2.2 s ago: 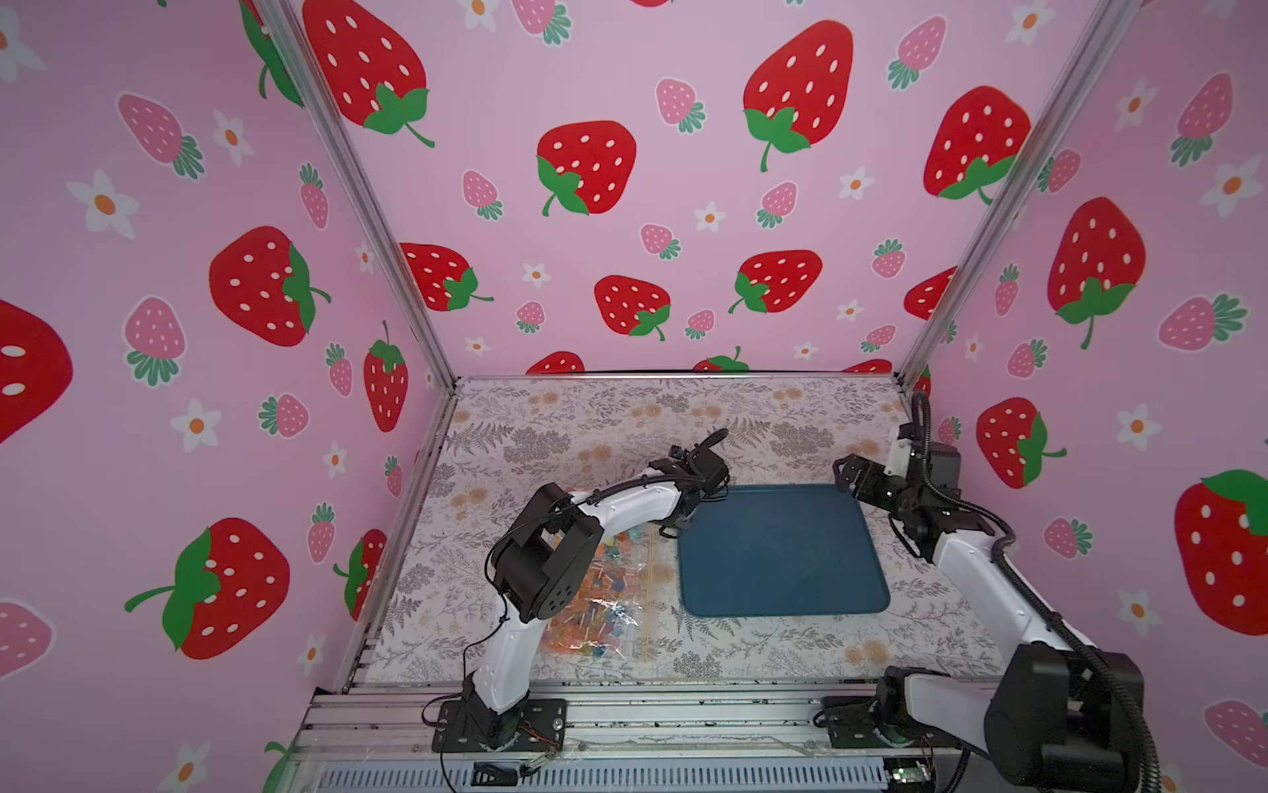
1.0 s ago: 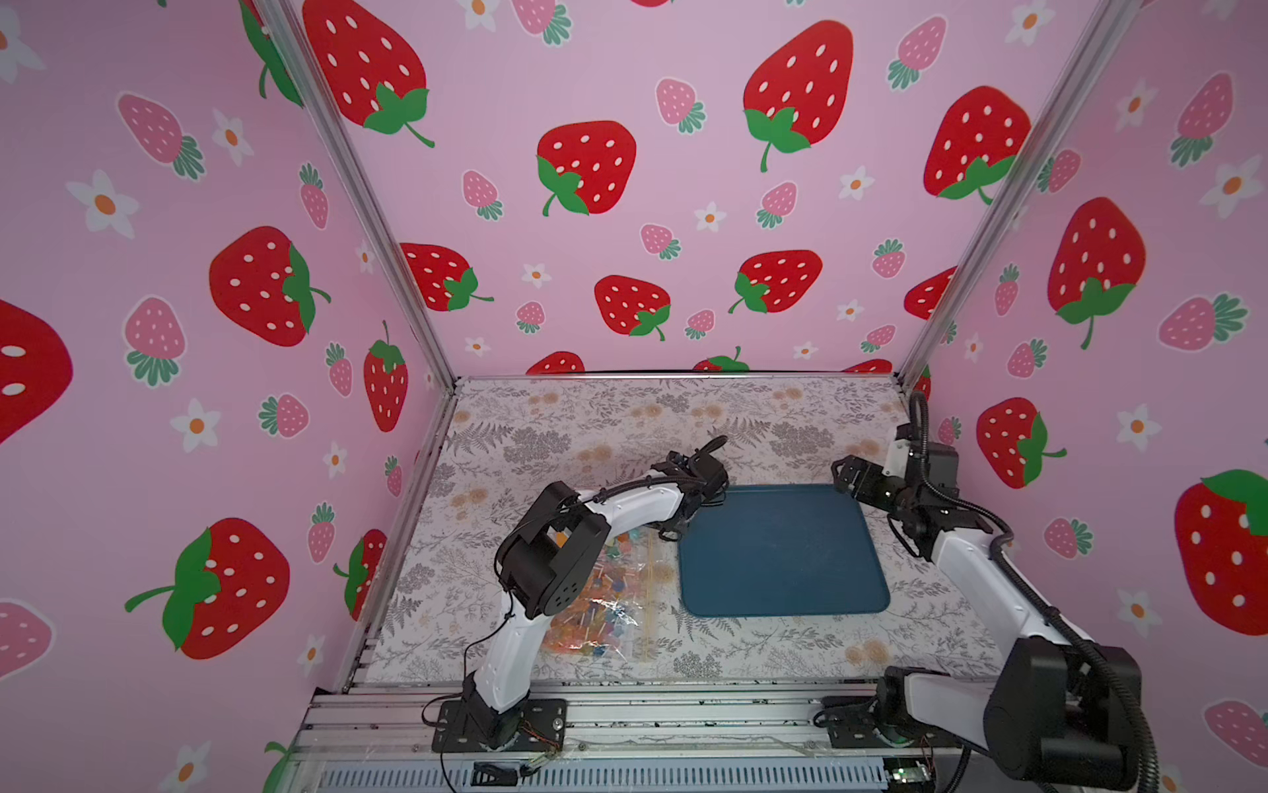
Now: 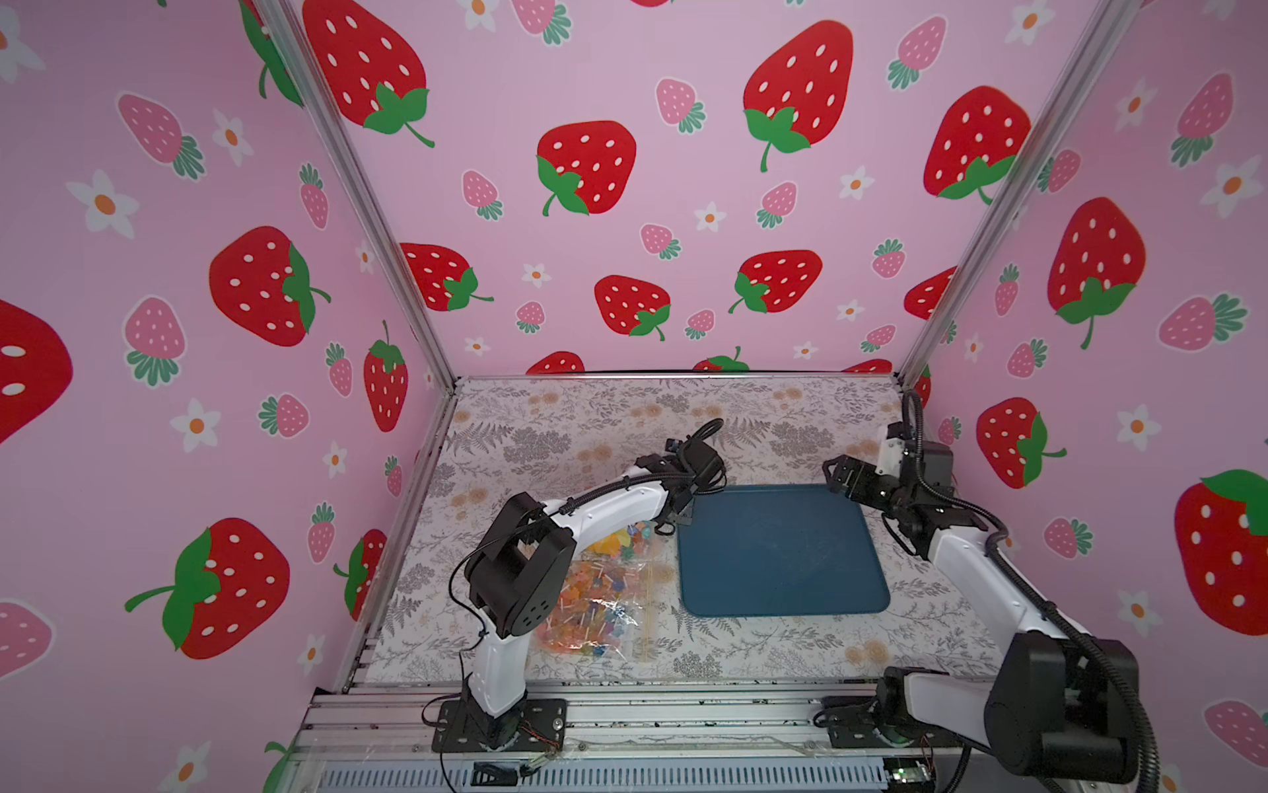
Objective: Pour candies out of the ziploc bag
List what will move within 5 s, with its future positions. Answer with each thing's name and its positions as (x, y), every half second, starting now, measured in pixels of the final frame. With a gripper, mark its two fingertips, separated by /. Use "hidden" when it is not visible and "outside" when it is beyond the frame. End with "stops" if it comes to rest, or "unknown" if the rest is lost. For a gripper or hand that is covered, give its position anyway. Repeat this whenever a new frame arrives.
right gripper: (824, 462)/(826, 486) (757, 476)/(771, 498) (701, 486)/(717, 504) (691, 486)/(701, 502) (687, 487)/(696, 504) stops

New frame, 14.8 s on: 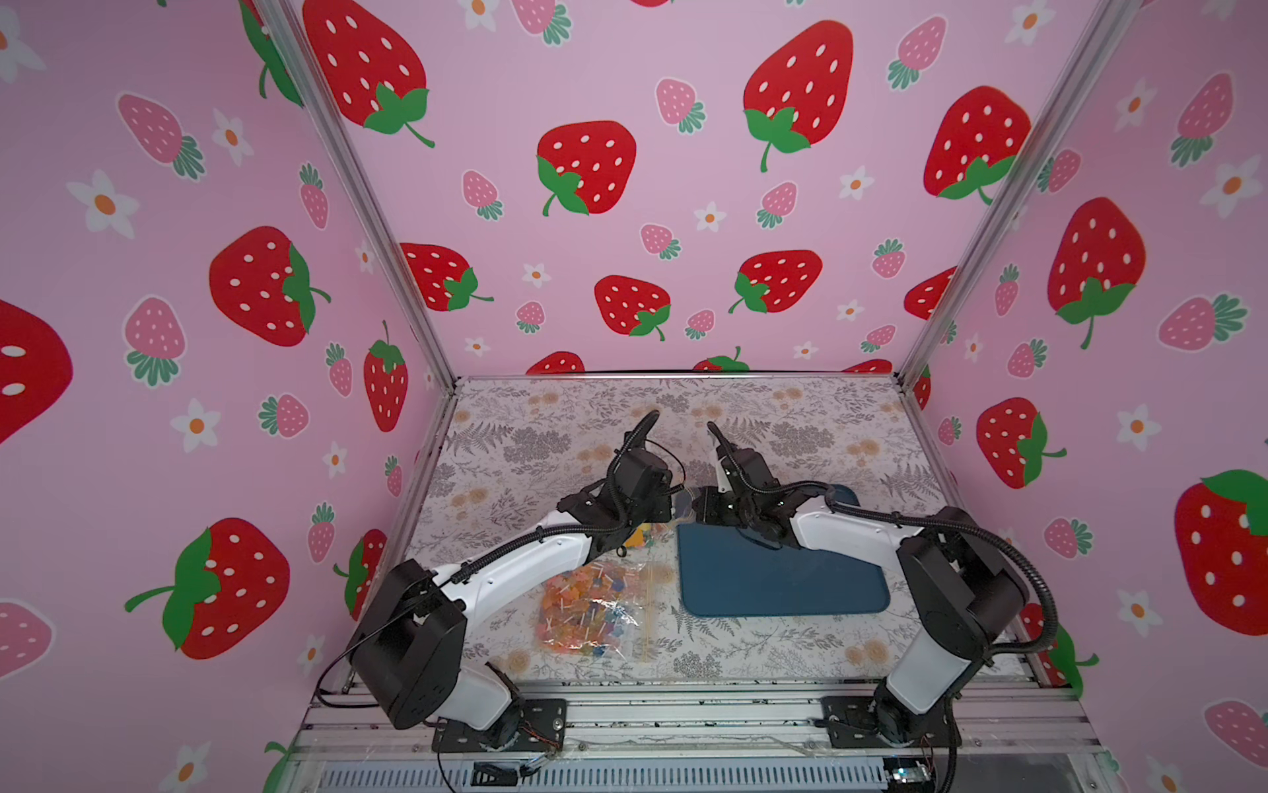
ziploc candy bag with yellow print: (646, 519) (652, 519) (652, 519) (652, 519) (650, 520) (648, 521) (646, 521) (646, 521) (646, 515) (656, 504) (661, 492)
left gripper: (672, 510)/(670, 515) (678, 510)/(676, 515) (678, 510)/(676, 515) (678, 510)/(676, 515) (664, 506)/(662, 519) (650, 503)/(648, 523) (636, 500)/(634, 527) (632, 500)/(632, 527) (632, 502)/(630, 529) (638, 514)/(631, 546) (646, 528)/(636, 564)
right gripper: (693, 502)/(695, 510) (691, 478)/(705, 500) (678, 472)/(695, 494) (668, 470)/(684, 494) (667, 490)/(686, 511) (666, 510)/(687, 529) (666, 529)/(689, 547) (666, 543)/(688, 559) (668, 515)/(676, 525) (669, 470)/(676, 477) (671, 449)/(676, 455)

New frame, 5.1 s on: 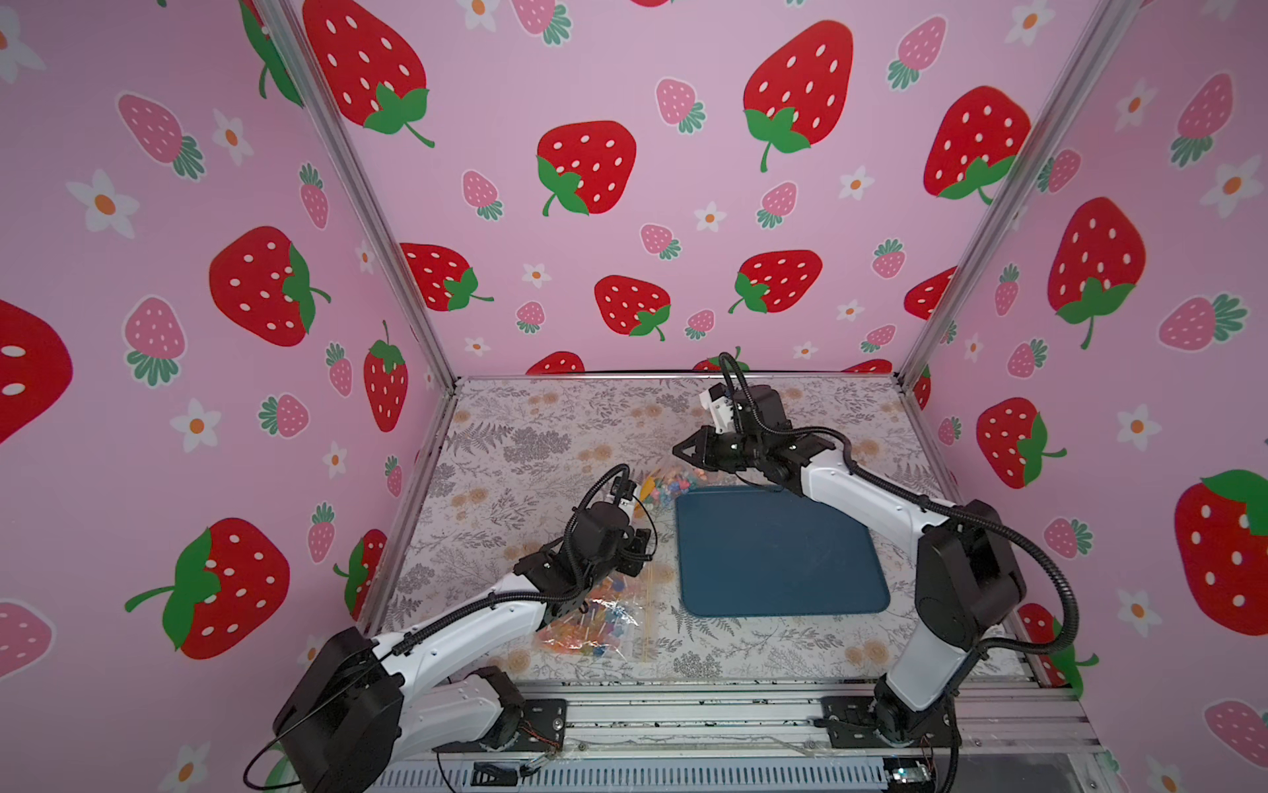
ziploc candy bag with yellow print: (662, 490) (664, 490) (664, 490) (668, 490) (688, 500) (684, 502) (681, 504) (678, 506) (676, 502) (689, 494) (691, 492)
left gripper: (648, 531)/(638, 567) (652, 517)/(648, 551) (648, 506)/(646, 539) (652, 506)/(650, 531) (650, 504)/(648, 515) (648, 506)/(646, 517) (646, 508)/(644, 518) (644, 510)/(642, 519) (644, 510)/(642, 519) (652, 513)/(650, 523) (658, 517)/(656, 527)
right gripper: (672, 448)/(676, 454) (672, 448)/(676, 454) (672, 448)/(676, 454) (674, 448)/(678, 454) (670, 442)/(689, 458) (680, 468)/(699, 484) (690, 494)/(708, 511) (699, 519)/(717, 537) (682, 521)/(695, 531) (680, 466)/(685, 472) (676, 464)/(682, 470)

